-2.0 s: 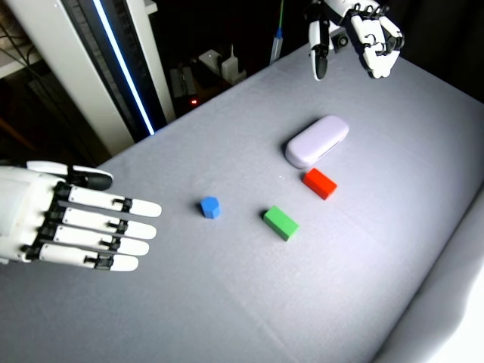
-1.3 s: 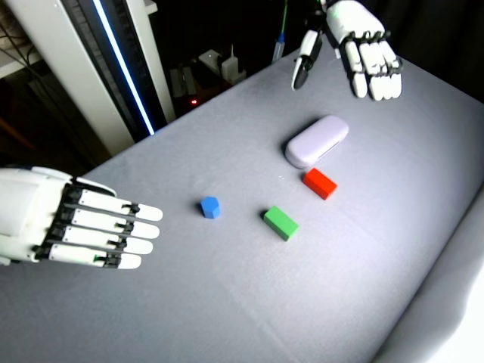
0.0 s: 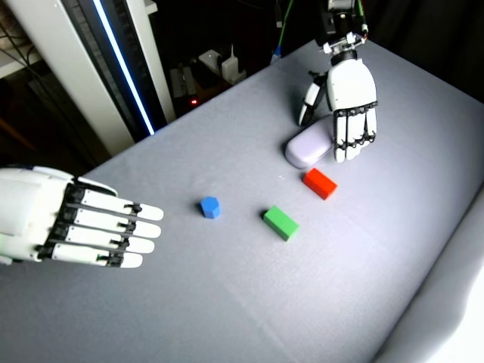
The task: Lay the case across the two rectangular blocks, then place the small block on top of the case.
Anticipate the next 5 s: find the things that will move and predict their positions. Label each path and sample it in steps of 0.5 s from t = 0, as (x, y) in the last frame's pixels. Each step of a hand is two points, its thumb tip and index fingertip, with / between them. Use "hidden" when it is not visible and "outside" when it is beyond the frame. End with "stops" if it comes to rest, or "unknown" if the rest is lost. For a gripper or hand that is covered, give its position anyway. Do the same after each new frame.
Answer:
lavender case: (317, 141) (312, 138) (315, 120) (312, 149) (301, 180) (305, 190) (305, 191) (305, 192) (305, 194) stops
left robot hand: (116, 195)/(163, 214) (116, 195)/(163, 214) (116, 195)/(163, 214) (118, 196)/(162, 216) (119, 196)/(164, 216) (119, 197)/(165, 216) (120, 197)/(166, 216) (120, 197)/(166, 215) (120, 197)/(166, 215) (120, 197)/(166, 214) (134, 191)/(182, 204)
right robot hand: (302, 125)/(340, 161) (306, 126)/(330, 155) (312, 109)/(342, 137) (310, 135)/(343, 168) (302, 164)/(331, 202) (305, 173)/(334, 210) (305, 174)/(334, 211) (302, 173)/(334, 212) (297, 170)/(334, 213) (292, 168)/(334, 214) (293, 126)/(349, 148)

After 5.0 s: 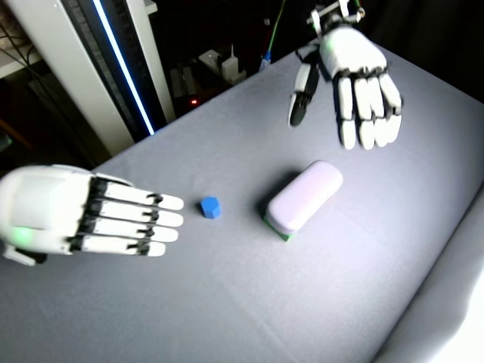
left robot hand: (134, 191)/(182, 204) (180, 201)/(227, 194) (194, 206)/(239, 201) (197, 207)/(229, 200) (199, 208)/(221, 202) (200, 209)/(219, 203) (233, 199)/(253, 191) (265, 189)/(286, 180) (287, 188)/(308, 179) (294, 192)/(314, 185) (294, 194)/(318, 186)
right robot hand: (293, 126)/(349, 148) (296, 88)/(352, 82) (300, 88)/(357, 81) (301, 90)/(358, 85) (299, 92)/(355, 88) (297, 92)/(353, 90) (298, 92)/(356, 90) (300, 92)/(358, 91) (300, 92)/(358, 91) (299, 93)/(355, 93) (297, 93)/(353, 96)

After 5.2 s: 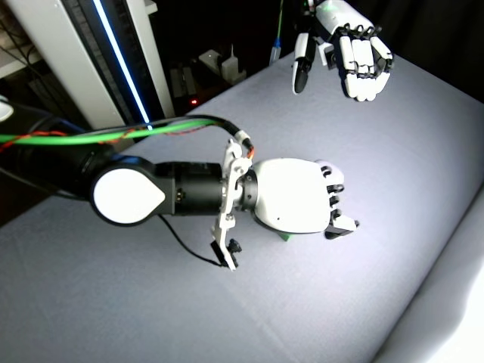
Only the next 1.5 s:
left robot hand: (293, 194)/(320, 186) (271, 178)/(323, 169) (249, 162)/(326, 152) (227, 145)/(329, 135)
right robot hand: (296, 94)/(352, 97) (298, 89)/(359, 87) (299, 85)/(367, 78) (300, 81)/(374, 68)

